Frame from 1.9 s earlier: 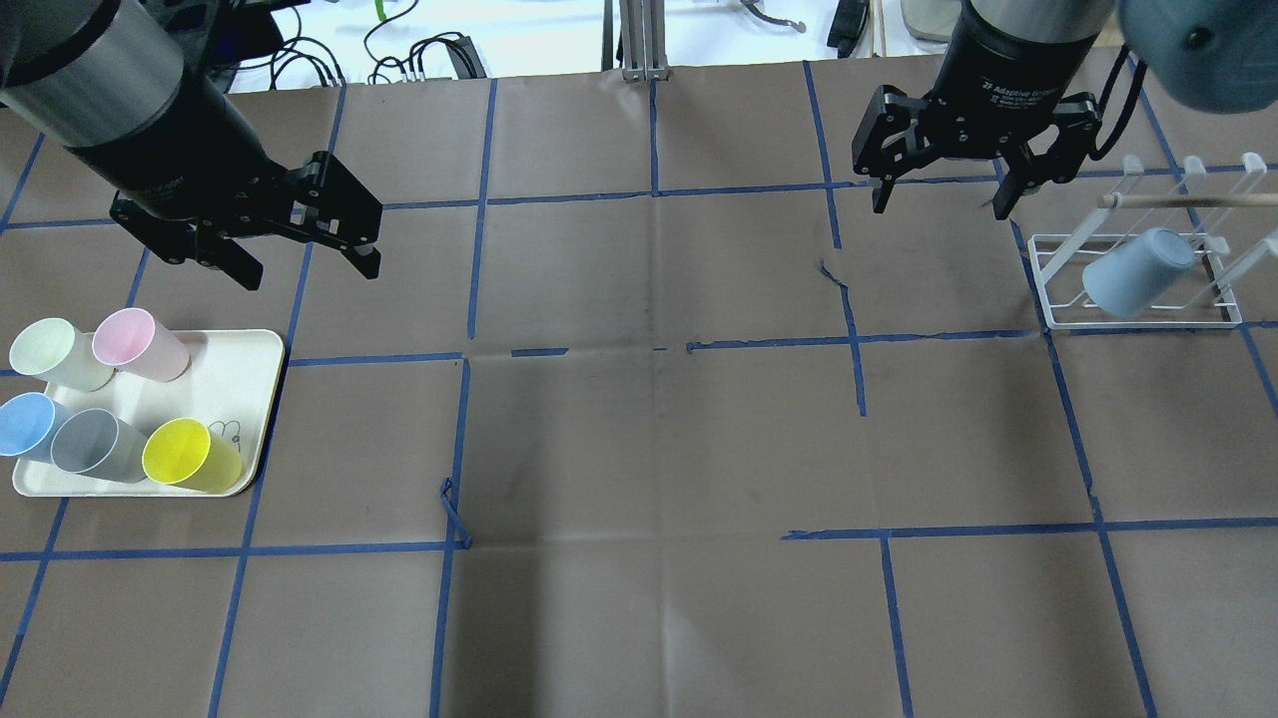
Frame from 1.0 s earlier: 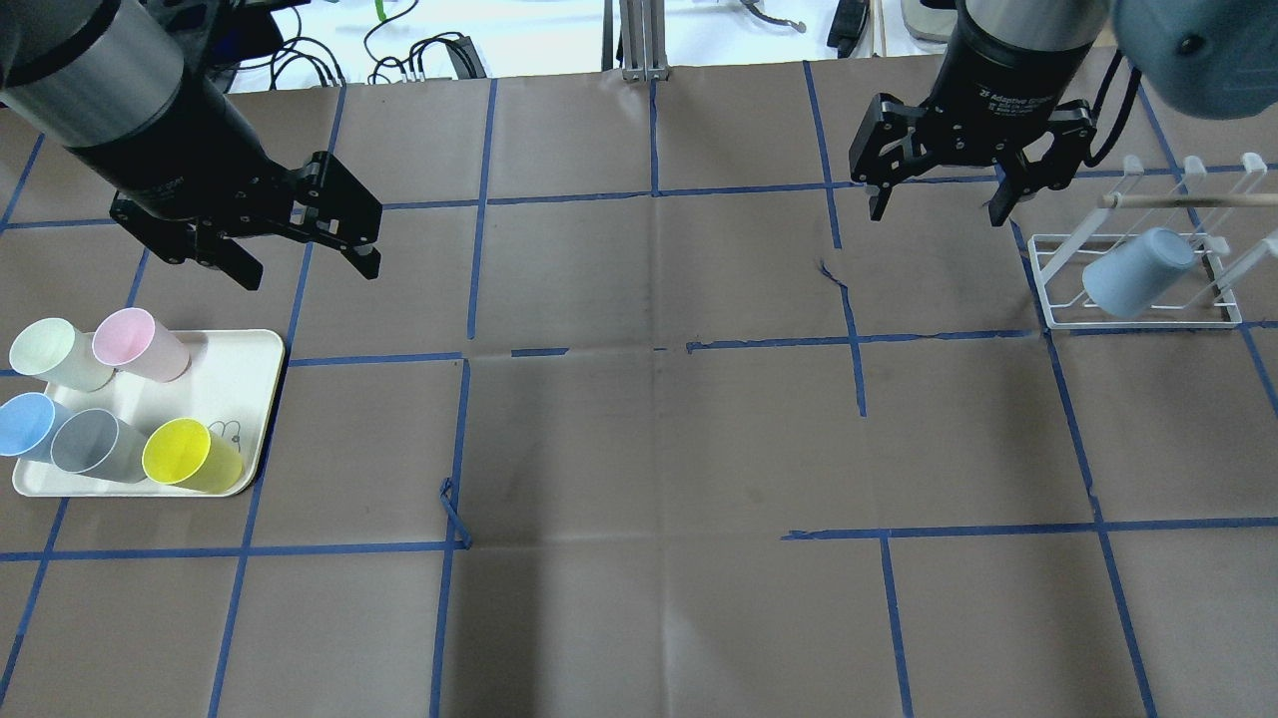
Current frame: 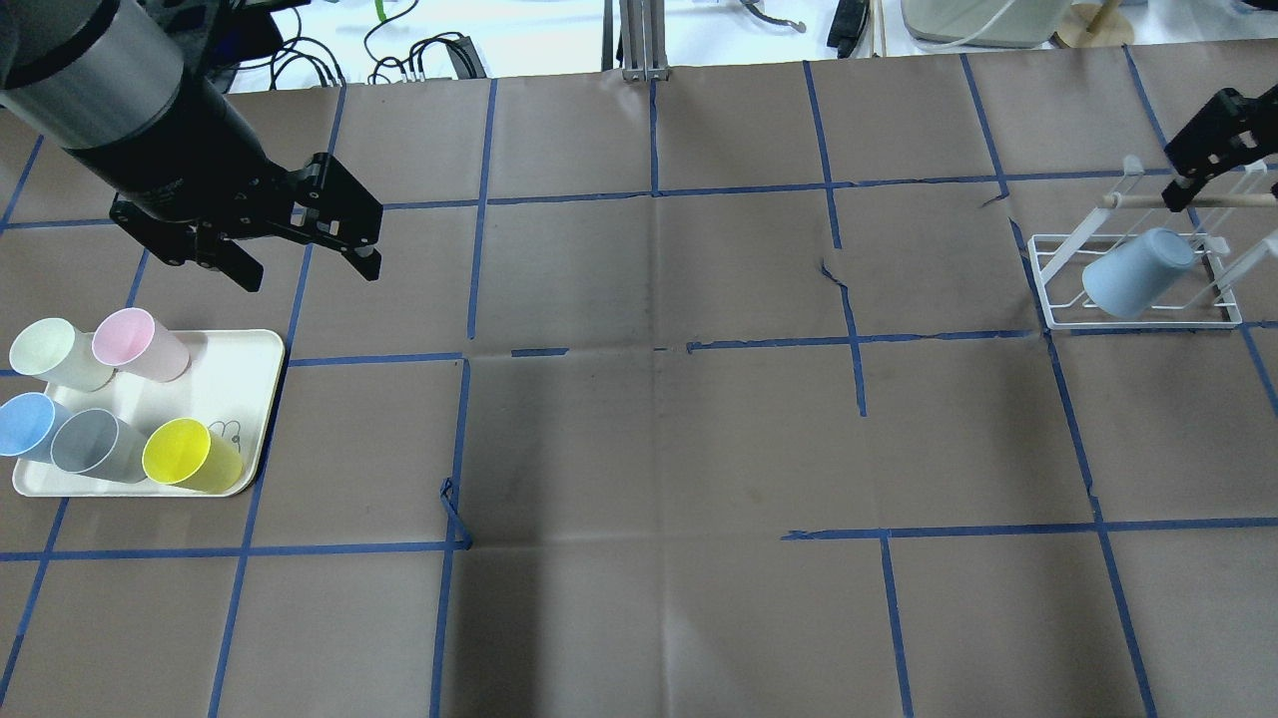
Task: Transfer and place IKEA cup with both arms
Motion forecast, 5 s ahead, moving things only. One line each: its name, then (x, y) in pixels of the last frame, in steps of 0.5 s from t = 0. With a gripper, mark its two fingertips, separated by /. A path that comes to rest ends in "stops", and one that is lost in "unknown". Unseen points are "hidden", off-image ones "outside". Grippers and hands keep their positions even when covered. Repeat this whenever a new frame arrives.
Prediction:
light blue cup: (1138, 271) (1138, 271) (1138, 271) (1138, 271) (1138, 271) (1138, 271) (1138, 271) (1138, 271) (1166, 259) (1202, 234) (1101, 200)
robot's right gripper: (1168, 204)/(1268, 200) (1176, 222)/(1262, 215) (1141, 247)/(1221, 240) (1128, 256)/(1205, 248) (1120, 264)/(1196, 258) (1118, 268)/(1192, 262) (1125, 265)/(1187, 260) (1130, 264)/(1185, 259) (1155, 250)/(1214, 243) (1203, 222)/(1270, 212) (1158, 173)/(1219, 172)

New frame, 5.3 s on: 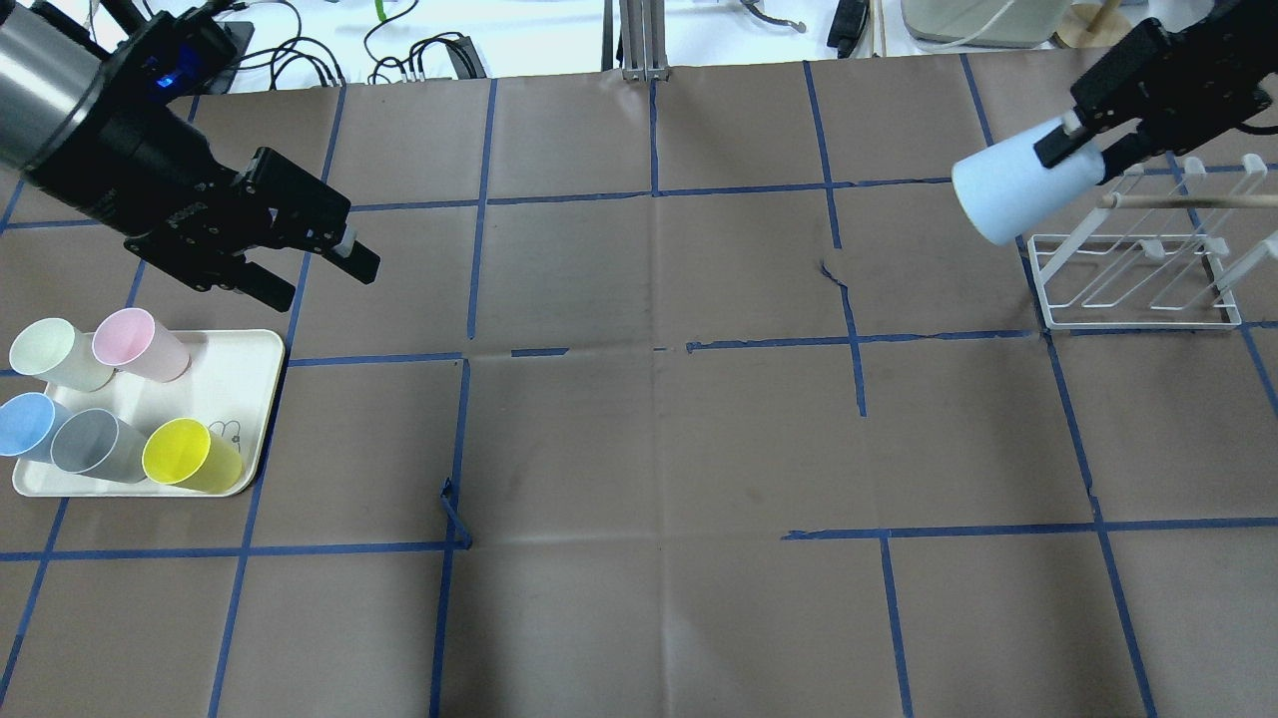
light blue cup: (1026, 182) (763, 173) (630, 174) (586, 174) (585, 175) (584, 178) (579, 183) (562, 187) (475, 240) (327, 307) (232, 332)
robot's left gripper: (295, 300)/(372, 272) (343, 301)/(376, 249) (405, 267)/(411, 195) (467, 209)/(465, 125) (520, 186)/(525, 105) (566, 174)/(572, 141) (567, 157)/(568, 152) (563, 150)/(563, 146) (481, 218)/(483, 216) (343, 293)/(345, 292) (255, 317)/(258, 317)
robot's right gripper: (1035, 159)/(1081, 175) (770, 155)/(794, 198) (639, 147)/(650, 206) (619, 154)/(630, 213) (618, 155)/(629, 214) (618, 156)/(629, 214) (624, 142)/(637, 219) (640, 135)/(655, 219) (721, 194)/(762, 249) (763, 189)/(846, 218) (841, 189)/(944, 189)

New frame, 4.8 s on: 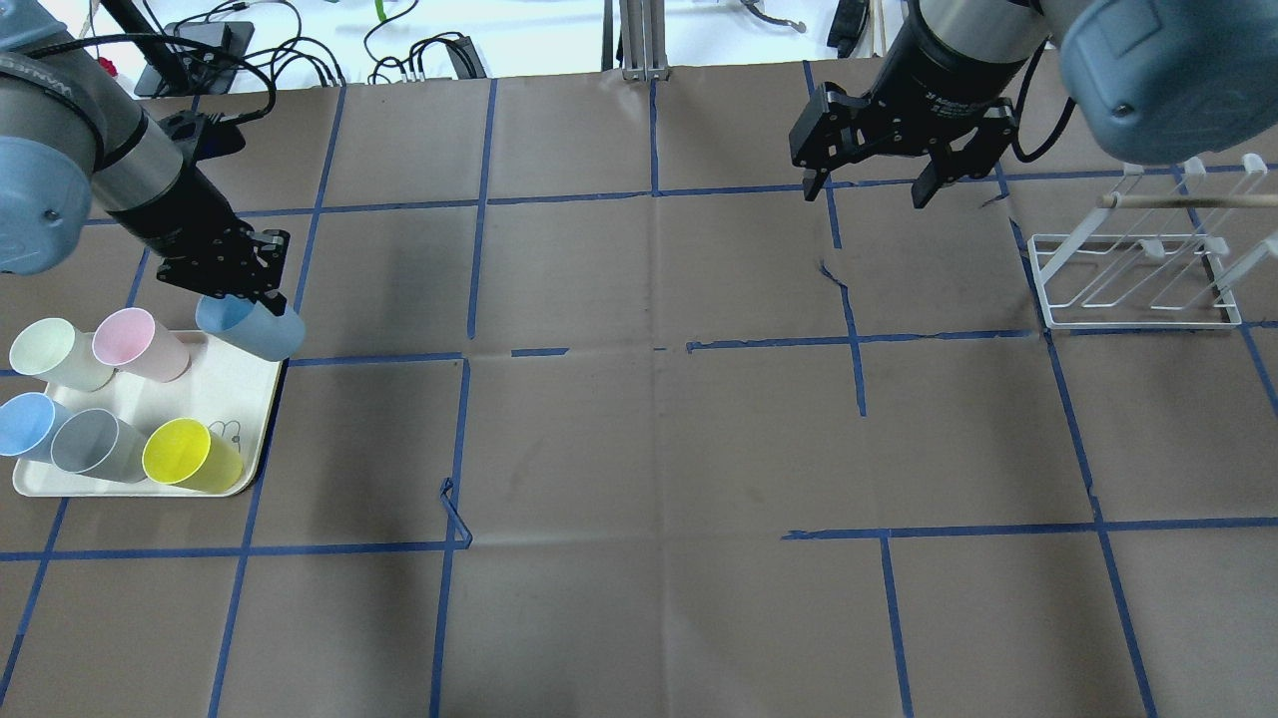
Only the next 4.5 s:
light blue cup: (252, 325) (211, 341) (214, 362) stops
robot's left gripper: (283, 309)/(286, 308) (236, 328)/(239, 327) (238, 350)/(240, 350) (239, 360)/(241, 360) (230, 364)/(251, 362) (196, 349)/(266, 344) (215, 313)/(300, 308) (286, 258)/(384, 254) (300, 251)/(407, 250) (298, 254)/(406, 252)
robot's right gripper: (809, 191)/(906, 200) (857, 190)/(962, 191) (882, 194)/(990, 202) (885, 197)/(995, 205) stops

